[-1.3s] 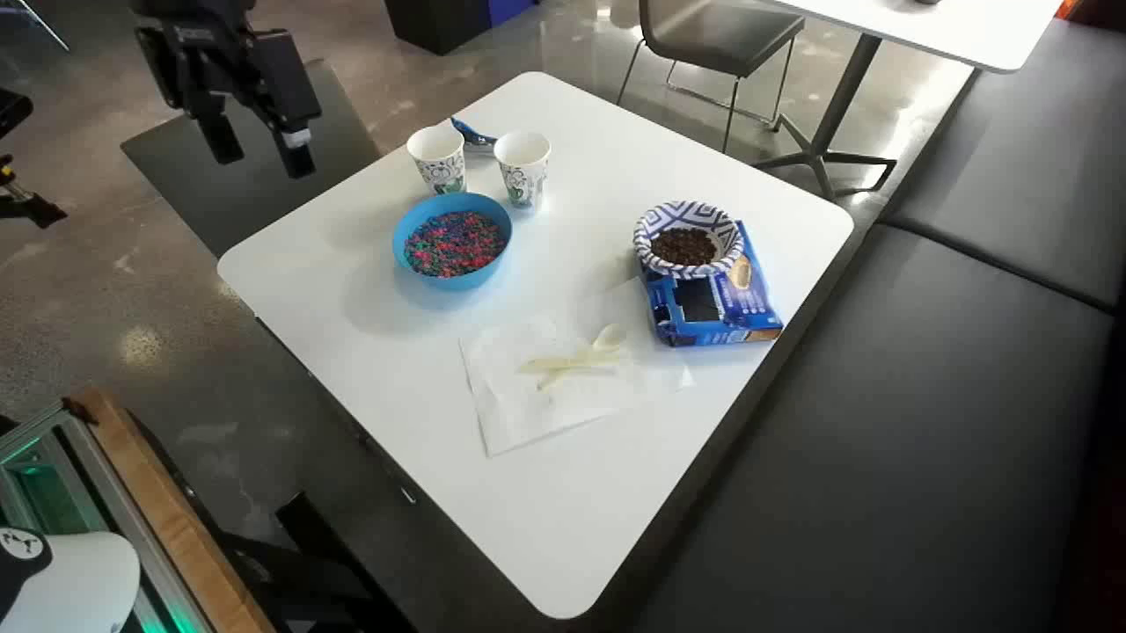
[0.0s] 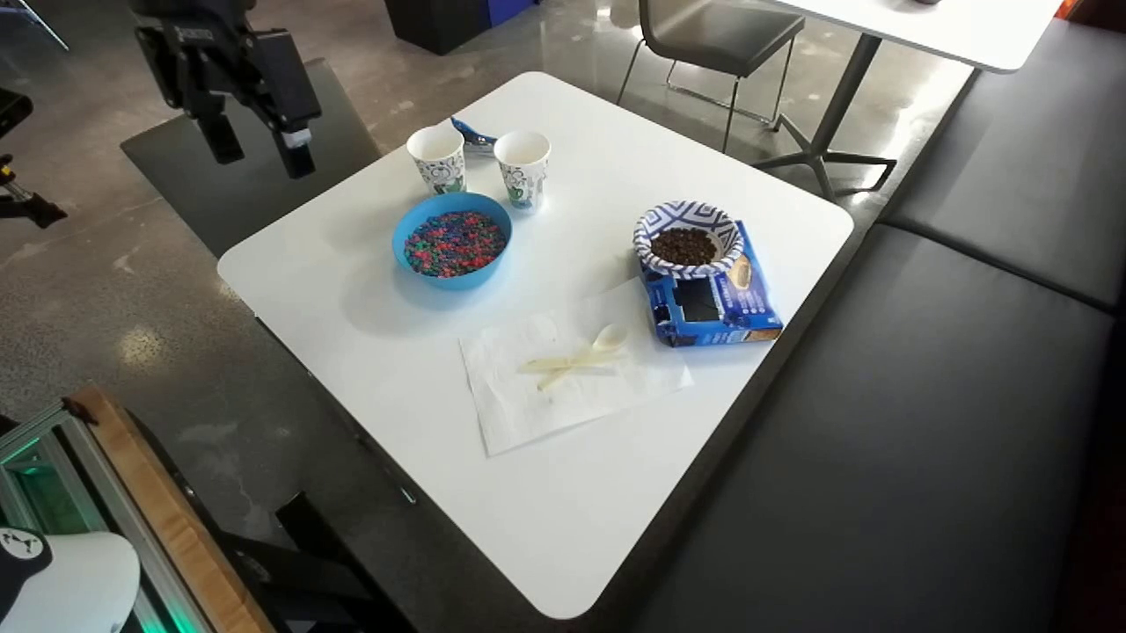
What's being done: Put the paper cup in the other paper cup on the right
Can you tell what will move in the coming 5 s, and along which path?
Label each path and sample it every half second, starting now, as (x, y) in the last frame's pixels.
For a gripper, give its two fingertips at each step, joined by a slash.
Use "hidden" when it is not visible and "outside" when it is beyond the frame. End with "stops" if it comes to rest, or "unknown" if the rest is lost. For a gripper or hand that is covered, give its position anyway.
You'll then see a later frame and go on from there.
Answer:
white patterned paper cup: (440, 162) (440, 162) (440, 162) (440, 162) (440, 162) (440, 162) (440, 162) (440, 162) (442, 162) (438, 156) (446, 88)
gripper: (305, 175)/(238, 164) (337, 171)/(258, 162) (382, 173)/(296, 161) (379, 151)/(300, 129) (394, 110)/(323, 98) (398, 111)/(329, 101) (418, 131)/(360, 122) (461, 142)/(419, 124) (477, 160)/(459, 149) (459, 156)/(458, 156) (447, 75)/(446, 74)

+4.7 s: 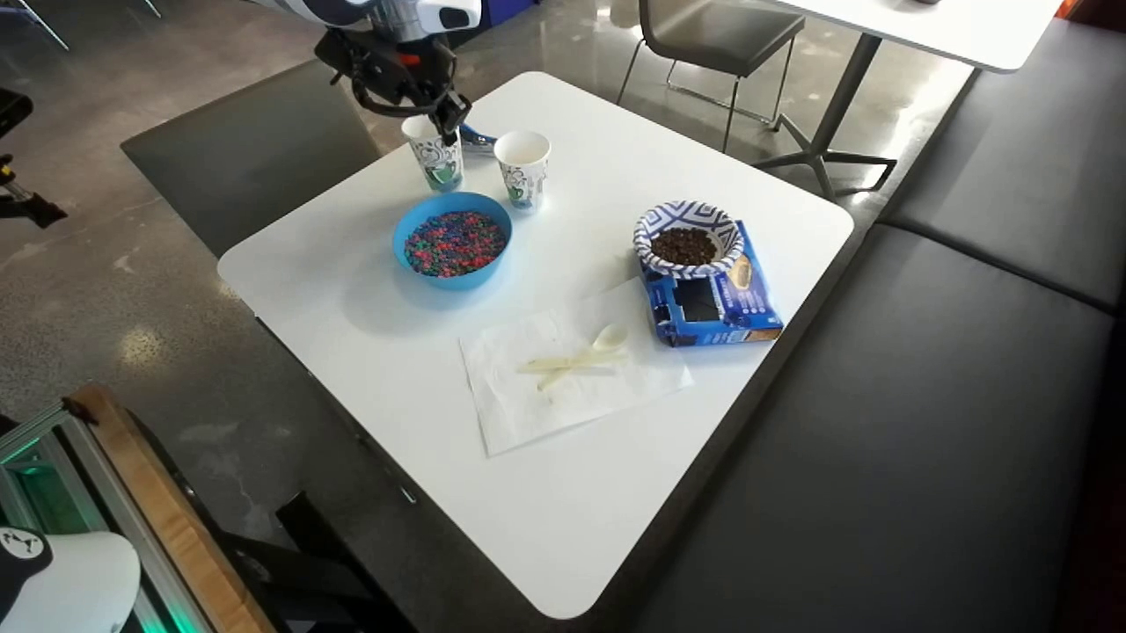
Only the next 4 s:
white patterned paper cup: (435, 153) (451, 56) (507, 52) (529, 77) (521, 91) (516, 100) (518, 120) (520, 141) (523, 162)
gripper: (451, 143)/(450, 142) (463, 42)/(462, 41) (528, 32)/(526, 30) (545, 70)/(544, 68) (538, 82)/(537, 81) (532, 91)/(531, 90) (526, 95)/(523, 91) (528, 78)/(503, 56) outside

